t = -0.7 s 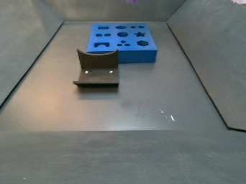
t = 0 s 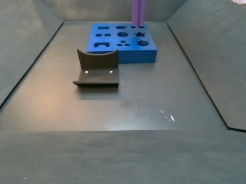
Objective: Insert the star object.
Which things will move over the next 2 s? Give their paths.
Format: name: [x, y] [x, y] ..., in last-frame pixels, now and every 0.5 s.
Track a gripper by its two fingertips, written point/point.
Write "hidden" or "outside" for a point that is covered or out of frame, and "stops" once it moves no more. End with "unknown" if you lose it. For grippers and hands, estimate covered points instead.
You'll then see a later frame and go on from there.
purple star peg: [138, 11] [140, 13] [141, 16] [141, 18] [141, 20]
robot gripper: outside outside [137, 0]/[149, 2] [137, 2]/[149, 4] [136, 5]/[148, 7]

